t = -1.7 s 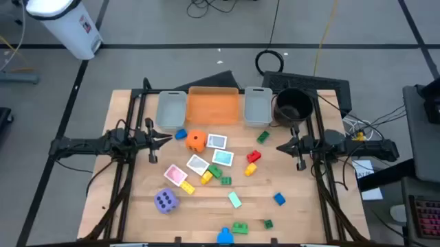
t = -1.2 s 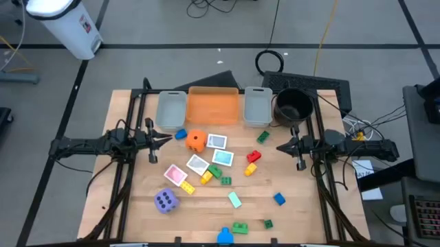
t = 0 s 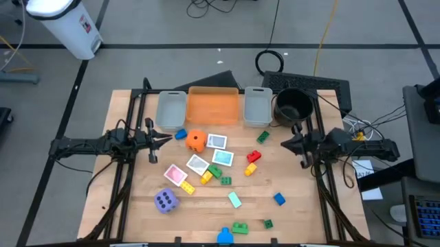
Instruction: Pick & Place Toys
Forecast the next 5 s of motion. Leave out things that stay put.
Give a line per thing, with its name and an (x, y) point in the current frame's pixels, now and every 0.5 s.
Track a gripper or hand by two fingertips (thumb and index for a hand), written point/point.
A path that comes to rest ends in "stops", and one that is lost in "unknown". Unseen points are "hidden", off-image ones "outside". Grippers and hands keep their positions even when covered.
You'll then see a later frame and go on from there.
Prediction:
robot's left gripper: (173, 137)/(173, 139) (173, 137)/(173, 139) (173, 133)/(173, 135) (139, 114)/(139, 116) (163, 116)/(163, 118) (181, 111)/(181, 113) (191, 115)/(191, 117) (198, 112)/(198, 114) (200, 104)/(200, 106) (199, 101)/(200, 102) (203, 106)/(203, 108)
robot's right gripper: (278, 147)/(278, 147) (271, 140)/(271, 140) (250, 137)/(250, 137) (247, 130)/(247, 130) (239, 127)/(239, 127) (238, 130)/(238, 130) (240, 124)/(240, 124) (240, 125)/(240, 116) (243, 127)/(241, 116) (241, 121)/(240, 112) (241, 108)/(243, 101)

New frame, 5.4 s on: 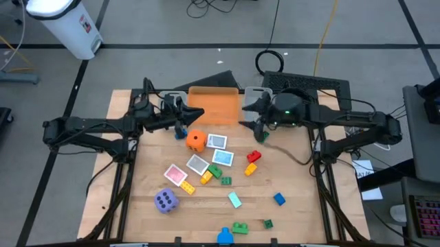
green toy brick: (263, 137) hidden hidden hidden hidden hidden hidden hidden (234, 111) (233, 108) (233, 106)
robot's left gripper: (205, 111)/(205, 112) (205, 109)/(205, 116) (205, 111)/(205, 117) (206, 113)/(205, 119) (206, 114)/(206, 120) (206, 114)/(206, 120) (206, 114)/(206, 120) (206, 114)/(206, 120) (211, 116)/(210, 117) (221, 110)/(218, 107) (231, 108)/(227, 106)
robot's right gripper: (239, 122)/(242, 110) (256, 140)/(251, 129) (266, 147)/(259, 138) (267, 145)/(260, 136) (266, 141)/(260, 133) (264, 141)/(261, 138) (256, 149)/(253, 145) (239, 135)/(240, 129) (234, 111)/(235, 105) (237, 107)/(237, 102) (235, 106)/(236, 100)

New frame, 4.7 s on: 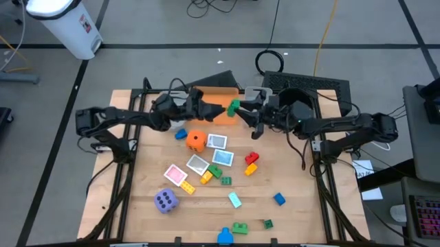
robot's left gripper: (227, 110)/(222, 107) (231, 107)/(226, 105) (231, 108)/(226, 106) (231, 109)/(226, 107) (232, 111)/(228, 109) (233, 107)/(227, 106) (232, 108)/(228, 107) (230, 107)/(227, 107) (232, 114)/(230, 114) (233, 117)/(231, 118) (233, 118)/(232, 119)
robot's right gripper: (235, 108)/(235, 102) (235, 105)/(235, 100) (236, 104)/(237, 98) (236, 105)/(237, 99) (237, 102)/(237, 96) (232, 105)/(232, 99) (230, 107)/(230, 101) (232, 106)/(232, 100) (236, 102)/(238, 93) (230, 118)/(231, 107) (227, 121)/(229, 109)

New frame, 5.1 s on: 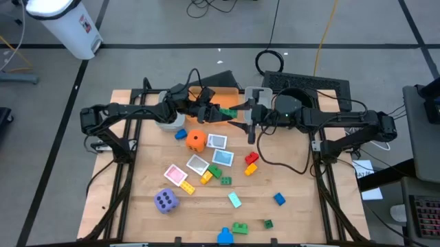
green toy brick: (228, 113) (228, 113) (228, 113) (229, 111) (233, 106) (237, 101) (252, 93) (259, 94) (257, 96) (257, 95) (255, 98)
robot's left gripper: (233, 118)/(232, 119) (232, 119)/(231, 120) (232, 120)/(231, 120) (232, 120)/(231, 120) (233, 113)/(230, 114) (228, 100)/(225, 101) (224, 96)/(219, 97) (220, 95)/(214, 97) stops
robot's right gripper: (228, 122)/(229, 110) (229, 117)/(232, 106) (228, 118)/(230, 107) (229, 116)/(230, 109) (229, 114)/(231, 107) (238, 104)/(240, 97) (250, 94)/(254, 89) (257, 98)/(262, 96) (254, 102)/(259, 100) (254, 93)/(258, 89) (254, 100)/(257, 95)

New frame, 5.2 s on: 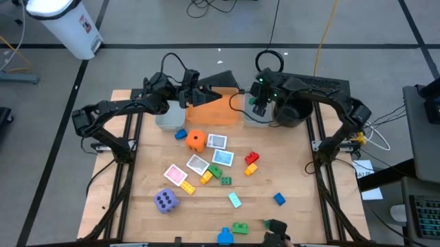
human hand: (283, 245)/(286, 239) (277, 243)/(279, 236) (275, 239)/(280, 232) outside outside outside outside outside outside outside outside
robot's left gripper: (222, 97)/(216, 99) (222, 97)/(216, 99) (222, 98)/(216, 99) (225, 97)/(219, 100) (221, 109)/(215, 111) (204, 136)/(204, 143) (186, 134)/(191, 139) (184, 136)/(190, 138) (183, 133)/(189, 134) (185, 134)/(193, 136) (188, 136)/(197, 139)
robot's right gripper: (254, 103)/(255, 98) (252, 107)/(253, 103) (253, 107)/(254, 99) (254, 98)/(257, 89) (246, 85)/(253, 79) (231, 121)/(235, 112) (222, 138)/(226, 130) (229, 140)/(233, 133) (233, 138)/(237, 132) stops

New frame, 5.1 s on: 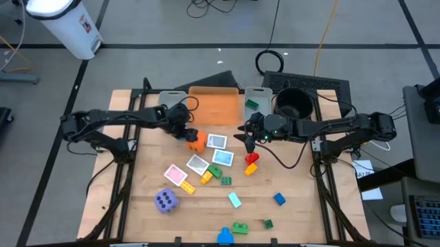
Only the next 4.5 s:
grey-blue card with white border: (217, 141) (221, 141) (224, 142) stops
robot's left gripper: (189, 137)/(198, 140) (193, 138)/(202, 140) (196, 141)/(200, 142) (196, 141)/(198, 142) (197, 140)/(197, 140) (199, 139)/(199, 139) (209, 124)/(209, 126) (208, 116)/(209, 124) (207, 122)/(208, 137) (206, 127)/(206, 143)

